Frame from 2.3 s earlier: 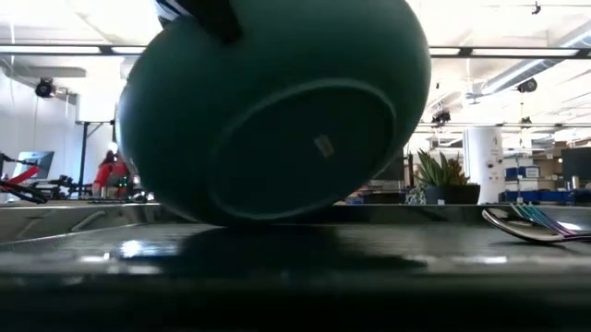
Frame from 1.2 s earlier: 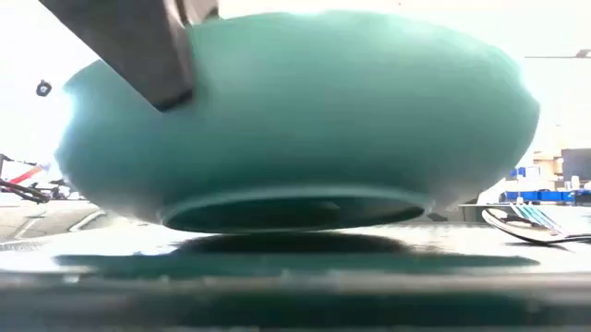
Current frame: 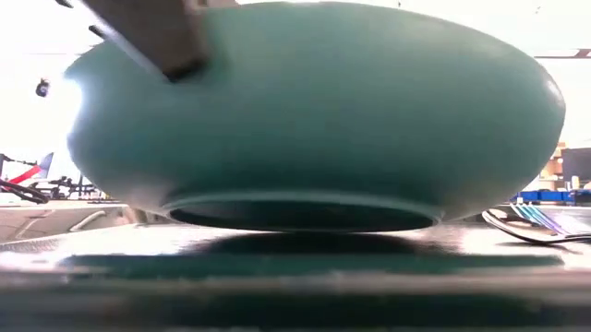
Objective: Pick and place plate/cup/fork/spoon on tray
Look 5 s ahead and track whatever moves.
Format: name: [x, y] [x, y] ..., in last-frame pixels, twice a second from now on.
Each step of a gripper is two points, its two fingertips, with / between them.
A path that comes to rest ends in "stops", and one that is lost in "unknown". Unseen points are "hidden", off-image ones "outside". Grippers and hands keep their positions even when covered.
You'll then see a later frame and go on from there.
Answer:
teal plate: [314, 117] [291, 191] [291, 186] [292, 167] [294, 160] [294, 160] [294, 160] [294, 160] [294, 160] [319, 178] [334, 188]
robot's left gripper: [169, 39]/[150, 9] outside [265, 140]/[264, 138] [223, 184]/[223, 184] [323, 33]/[323, 33] [215, 24]/[215, 24] [172, 74]/[172, 74] [158, 87]/[158, 87] [167, 61]/[167, 61] [147, 91]/[147, 91] [137, 129]/[137, 129]
robot's right gripper: outside outside outside outside outside [486, 119]/[486, 119] [459, 220]/[459, 220] [412, 223]/[412, 223] [423, 251]/[423, 251] [408, 245]/[408, 245] [398, 241]/[398, 241]

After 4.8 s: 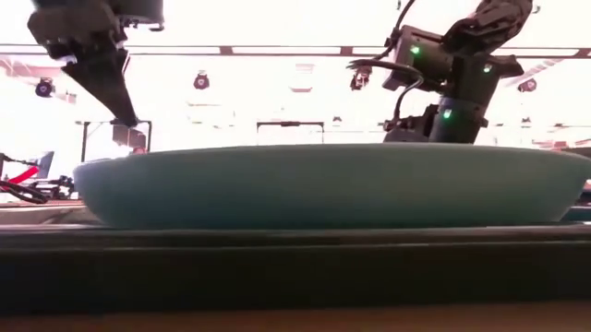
teal plate: [334, 188] [333, 188] [331, 188] [319, 189] [291, 192] [284, 192] stops
dark metal tray: [314, 255] [313, 254] [313, 254] [310, 250] [304, 241] stops
robot's left gripper: [131, 125]/[131, 125] [178, 145]/[178, 145] [180, 186]/[180, 186] [179, 223]/[179, 223] [194, 220]/[194, 220] [191, 219]/[191, 219] [214, 153]/[214, 153] [232, 128]/[232, 127] [262, 105]/[261, 105] [305, 111]/[304, 113] [303, 134]/[300, 137]
robot's right gripper: [403, 243]/[403, 243] [352, 168]/[352, 168] [337, 12]/[337, 12] [336, 9]/[336, 9] [335, 13]/[335, 13] [346, 44]/[346, 44] [348, 68]/[348, 68] [329, 69]/[329, 69] outside outside outside

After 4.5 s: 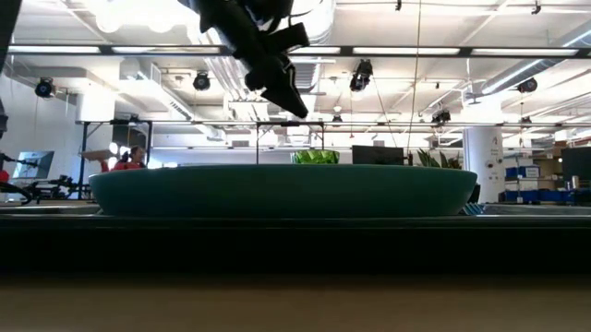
green translucent cup: [315, 180] [315, 180] [315, 180] [316, 180] [317, 179] [307, 176] [300, 165] [250, 136] [204, 112] [207, 138] [204, 155]
robot's left gripper: [306, 112]/[304, 114] [303, 134]/[300, 137] [301, 136]/[298, 139] [303, 158]/[299, 161] [305, 156]/[304, 158] [304, 163]/[304, 164] [303, 148]/[303, 148] [242, 89]/[242, 89] [198, 83]/[198, 83] [207, 98]/[207, 98] [196, 123]/[196, 123]

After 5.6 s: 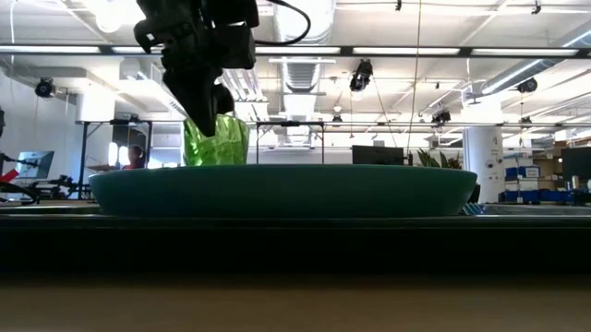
robot's left gripper: [211, 131]/[211, 131] [212, 140]/[212, 140] [210, 141]/[210, 141] [207, 141]/[204, 137] [211, 138]/[208, 130] [254, 67]/[250, 53] [258, 46]/[258, 41] [231, 19]/[231, 19] [203, 60]/[203, 60] stops
robot's right gripper: outside outside outside outside outside outside [399, 27]/[399, 27] [409, 156]/[409, 156] [370, 191]/[370, 191] [396, 231]/[396, 231] [389, 226]/[389, 226]

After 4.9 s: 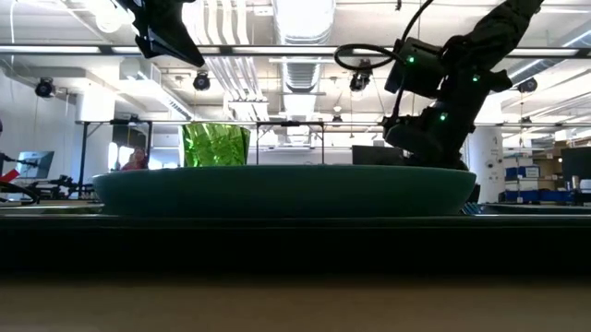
teal plate: [284, 192] [296, 193] [307, 194] [309, 195] [309, 195] [308, 195] [293, 195] [272, 195] stops
dark metal tray: [302, 240] [308, 236] [315, 233] [316, 232] [316, 232] [315, 232] [308, 231] [299, 230] stops
iridescent fork: [473, 211] [466, 210] [459, 210] [457, 209] [457, 209] [456, 209] [446, 209] [430, 208] stops
robot's left gripper: [203, 61]/[203, 61] [202, 61]/[202, 61] [180, 71]/[180, 71] [172, 141]/[172, 141] [183, 174]/[183, 174] [175, 221]/[175, 221] [176, 227]/[176, 227] [174, 220]/[174, 220] [163, 179]/[163, 179] [132, 183]/[132, 183] [133, 179]/[133, 179]
robot's right gripper: [390, 227]/[390, 227] [379, 217]/[379, 217] [366, 204]/[366, 204] [327, 36]/[327, 36] outside outside outside outside outside outside outside

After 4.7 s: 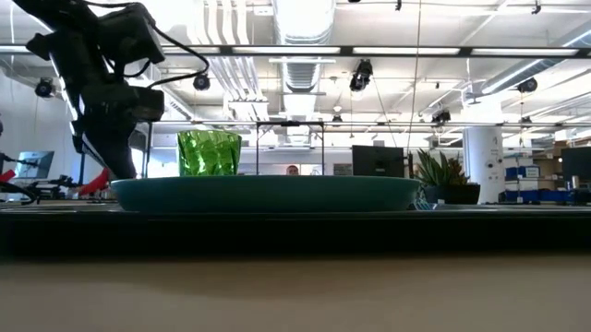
teal plate: [266, 195] [272, 195] [277, 195] [277, 195] [277, 195] [277, 195] [277, 195] [277, 195] [236, 195] [200, 195] [182, 195]
green translucent cup: [209, 172] [214, 172] [218, 172] [218, 172] [218, 172] [218, 172] [218, 172] [218, 172] [200, 173] [185, 173] [174, 173]
dark metal tray: [295, 230] [300, 230] [304, 230] [304, 230] [304, 230] [304, 230] [304, 230] [304, 230] [288, 230] [273, 230] [261, 230]
iridescent fork: [425, 208] [430, 208] [435, 208] [435, 208] [435, 208] [435, 208] [435, 208] [435, 208] [415, 208] [397, 208] [388, 208]
robot's left gripper: [130, 181]/[130, 181] [117, 198]/[117, 198] [129, 216]/[129, 216] [141, 207]/[141, 207] [146, 195]/[146, 195] [126, 183]/[126, 183] [118, 176]/[118, 176] [117, 176]/[117, 176] [116, 176]/[116, 176] [96, 184]/[96, 184] [75, 189]/[75, 189]
robot's right gripper: outside outside outside outside [459, 106]/[459, 106] [508, 185]/[508, 185] [535, 240]/[535, 240] [547, 251]/[547, 251] [521, 276]/[521, 276] [464, 248]/[464, 248] [456, 237]/[456, 237]

